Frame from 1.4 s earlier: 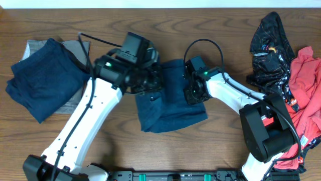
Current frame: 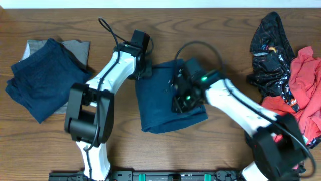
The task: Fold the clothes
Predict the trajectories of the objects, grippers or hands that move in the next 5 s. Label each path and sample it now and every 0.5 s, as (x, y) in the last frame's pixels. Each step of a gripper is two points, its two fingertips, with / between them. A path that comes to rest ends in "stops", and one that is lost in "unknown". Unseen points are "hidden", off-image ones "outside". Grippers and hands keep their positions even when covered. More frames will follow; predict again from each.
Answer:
navy blue shorts: (170, 96) (175, 99) (179, 100) (181, 100) (183, 100) (127, 62) (85, 63) (56, 73) (54, 74) stops
robot's left gripper: (139, 76)/(148, 76) (133, 106)/(143, 106) (142, 92)/(163, 89) (147, 86)/(167, 84) (171, 89)/(171, 89) (118, 56)/(119, 56) (29, 59)/(30, 58) (13, 81)/(33, 61) (78, 55)/(102, 47) (108, 97)/(133, 98) (104, 104)/(129, 105)
robot's right gripper: (173, 111)/(180, 108) (182, 113)/(191, 110) (195, 89)/(206, 87) (194, 91)/(205, 88) (196, 93)/(206, 90) (208, 73)/(223, 71) (211, 76)/(227, 74) (210, 77)/(229, 74) (194, 70)/(219, 68) (220, 83)/(245, 88) (225, 84)/(247, 87)

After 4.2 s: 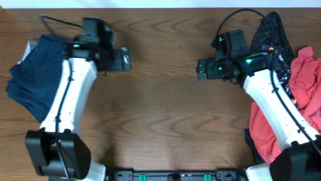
robot's left gripper: (107, 68)/(131, 67) (107, 101)/(132, 101) (100, 109)/(127, 111) (96, 110)/(123, 113) (96, 110)/(123, 113) (96, 110)/(123, 113) (96, 110)/(123, 113) (96, 110)/(123, 113) (96, 110)/(123, 113) (92, 116)/(120, 118) (95, 116)/(120, 117)
robot's right gripper: (200, 70)/(224, 69) (224, 90)/(246, 95) (230, 90)/(257, 92) (233, 119)/(260, 122) (233, 125)/(260, 128) (237, 124)/(265, 127) (231, 101)/(258, 100) (228, 103)/(256, 99) stops

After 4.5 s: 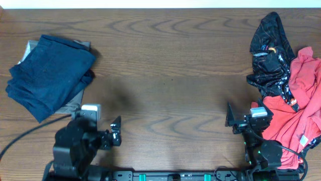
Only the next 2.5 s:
robot's left gripper: (92, 116)/(120, 118) (95, 116)/(120, 117) (88, 104)/(114, 103) stops

